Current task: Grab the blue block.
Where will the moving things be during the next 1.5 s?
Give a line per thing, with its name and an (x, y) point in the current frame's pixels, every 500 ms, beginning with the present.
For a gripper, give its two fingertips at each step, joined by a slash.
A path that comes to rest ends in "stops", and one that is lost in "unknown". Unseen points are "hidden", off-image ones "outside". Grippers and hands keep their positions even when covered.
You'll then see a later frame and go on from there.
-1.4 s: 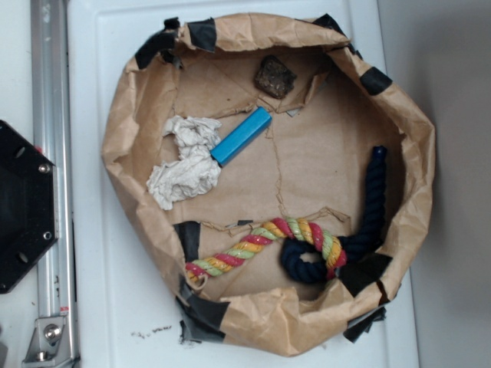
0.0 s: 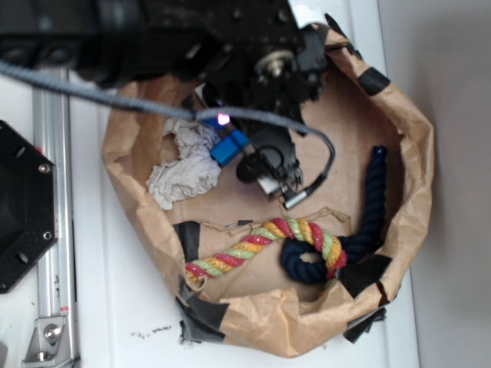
blue block: (241, 136) (241, 136) (238, 139) (231, 128)
robot's right gripper: (231, 112)/(273, 172) (239, 116)/(271, 159) (245, 130)/(265, 157) (251, 110)/(270, 146)

